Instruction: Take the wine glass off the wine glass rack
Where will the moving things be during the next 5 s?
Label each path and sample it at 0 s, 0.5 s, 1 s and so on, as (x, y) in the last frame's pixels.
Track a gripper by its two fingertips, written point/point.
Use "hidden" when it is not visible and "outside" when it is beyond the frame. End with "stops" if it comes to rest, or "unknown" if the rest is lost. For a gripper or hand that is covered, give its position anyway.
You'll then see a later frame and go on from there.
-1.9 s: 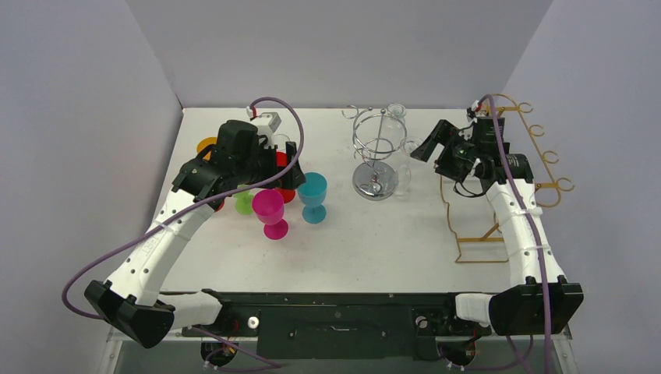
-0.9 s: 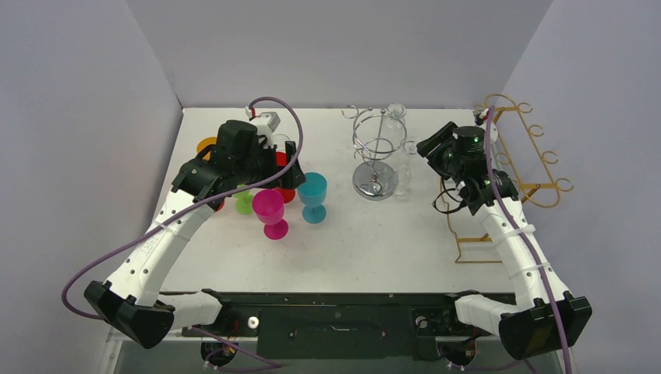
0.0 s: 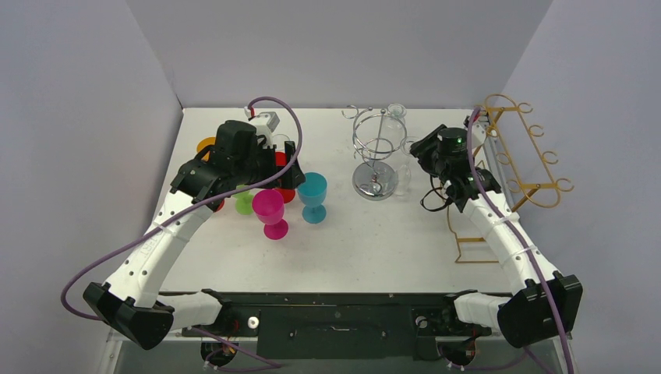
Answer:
clear champagne flute: (405, 173) (406, 172) (412, 171) (417, 171) (421, 172) (423, 173) (424, 174) (418, 176) (400, 177) (373, 177) (358, 176)
robot's left gripper: (274, 176)/(304, 178) (274, 176)/(304, 178) (274, 176)/(304, 178) (274, 175)/(303, 177) (273, 173)/(303, 175) (274, 173)/(303, 174) (278, 169)/(307, 169) (292, 166)/(318, 169) (317, 164)/(338, 182) (334, 149)/(352, 176) (347, 153)/(361, 181)
robot's right gripper: (413, 147)/(420, 155) (414, 148)/(418, 153) (417, 147)/(418, 149) (418, 146)/(419, 147) (420, 146)/(420, 146) (423, 150)/(423, 150) (425, 149)/(425, 149) (419, 158)/(419, 158) (404, 157)/(404, 157) (378, 157)/(378, 157) (364, 159)/(364, 159)

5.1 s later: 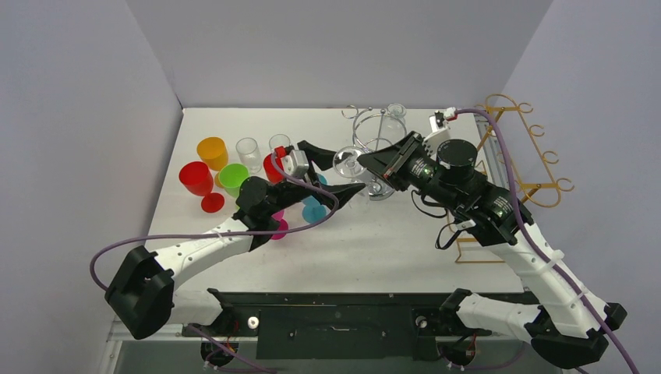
clear champagne flute: (355, 176) (350, 175) (348, 174) (322, 144) (310, 135) (309, 134) (311, 137) (321, 139) (350, 134) (364, 163) (336, 210)
robot's left gripper: (353, 157)/(363, 182) (358, 163)/(360, 170) (357, 158)/(358, 158) (309, 106)/(309, 106) (293, 102)/(293, 102) (290, 102)/(290, 102) (290, 109)/(290, 108) (297, 127)/(298, 111) (288, 139)/(301, 125) (240, 135)/(267, 124) (215, 153)/(248, 140)
robot's right gripper: (359, 159)/(359, 159) (354, 157)/(354, 157) (353, 140)/(362, 151) (371, 141)/(384, 151) (339, 166)/(350, 171) (333, 157)/(339, 160) (325, 156)/(326, 156) (328, 151)/(329, 152) (363, 141)/(363, 141) (371, 176)/(372, 176) (328, 217)/(329, 217)

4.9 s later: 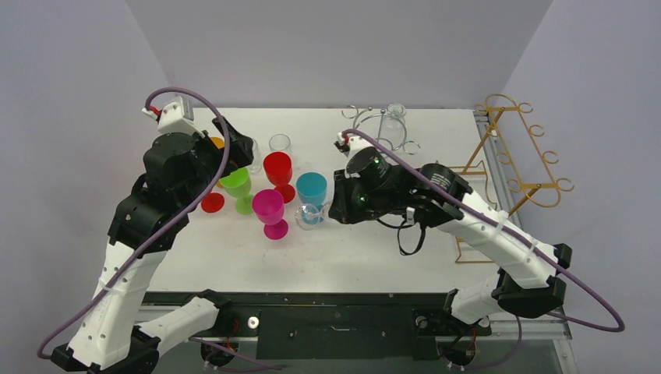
clear champagne flute: (339, 209) (319, 222) (311, 230) (310, 236) (310, 241) stops
robot's left gripper: (216, 152)/(249, 139) (203, 155)/(236, 140) (199, 159)/(230, 143) (205, 158)/(234, 143) (207, 158)/(236, 143) (210, 158)/(239, 143) (225, 154)/(253, 141) (308, 128)/(330, 121) (353, 123)/(362, 120) (351, 131)/(359, 129) (357, 134)/(357, 134)
robot's right gripper: (331, 215)/(332, 214) (311, 230)/(312, 230) (312, 237)/(312, 237) (309, 240)/(310, 239) (300, 236)/(308, 232) (294, 232)/(305, 227) (313, 185)/(325, 183) (386, 103)/(397, 110) (396, 95)/(407, 103) stops

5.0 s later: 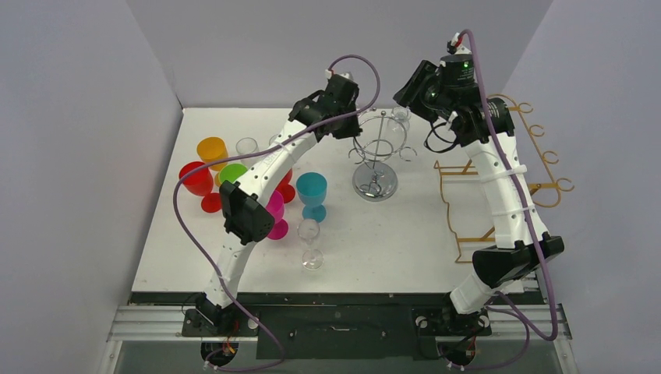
clear short-stemmed wine glass: (399, 126) (388, 127) (377, 125) (371, 126) (368, 127) (368, 127) (374, 126) (374, 125) (374, 123) (376, 118) (378, 115)
chrome wine glass rack: (378, 154) (368, 155) (354, 153) (348, 152) (345, 152) stops
robot's left gripper: (358, 134)/(358, 134) (348, 132)/(348, 132) (331, 129)/(331, 129) (325, 128)/(325, 128) stops
robot's right gripper: (396, 97)/(408, 105) (392, 98)/(403, 105) (382, 101)/(393, 108) (374, 108)/(387, 116) (370, 110)/(380, 118) (369, 112)/(373, 115) (374, 112)/(375, 113) (374, 112)/(375, 113) (375, 108)/(375, 109) (377, 104)/(377, 105) (379, 100)/(379, 100)

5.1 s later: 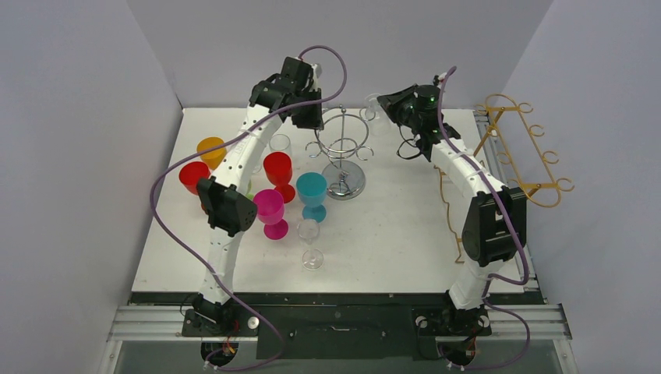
clear short-stemmed wine glass: (378, 115) (384, 108) (389, 89) (380, 78) (371, 66) (360, 57) (341, 57) (325, 56) (320, 59) (319, 65) (306, 82)
robot's left gripper: (319, 127)/(322, 127) (315, 109)/(330, 107) (303, 93)/(330, 89) (296, 81)/(325, 78) (291, 80)/(318, 76) (301, 87)/(318, 82) (306, 77)/(309, 74) (306, 70)/(302, 71) (302, 70)/(299, 71) (307, 75)/(307, 75) (305, 89)/(305, 90)
robot's right gripper: (379, 99)/(380, 99) (385, 94)/(385, 94) (391, 73)/(392, 73) (397, 60)/(397, 60) (401, 49)/(402, 50) (377, 37)/(377, 37) (367, 38)/(367, 38) (356, 40)/(356, 40) (354, 41)/(354, 41) (354, 49)/(354, 50) (360, 67)/(355, 78)

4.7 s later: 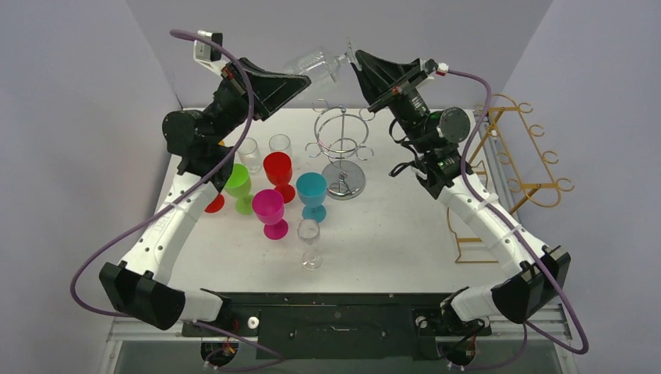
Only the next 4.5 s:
clear short-stemmed wine glass: (318, 68) (296, 94) hidden hidden (224, 235) stops
robot's left gripper: (307, 79)/(307, 79) (291, 97)/(291, 96) (223, 168)/(224, 168) (223, 220)/(223, 220) (235, 229)/(235, 229) (232, 229)/(238, 226) (214, 214)/(234, 204) (224, 166)/(257, 157) (268, 136)/(301, 135) (262, 130)/(296, 130)
robot's right gripper: (354, 56)/(354, 56) (368, 70)/(369, 89) (346, 102)/(363, 114) (346, 117)/(366, 126) (353, 119)/(373, 127) (352, 122)/(373, 129) (352, 122)/(373, 129) (356, 118)/(378, 127) (387, 116)/(409, 128) (391, 117)/(412, 130)

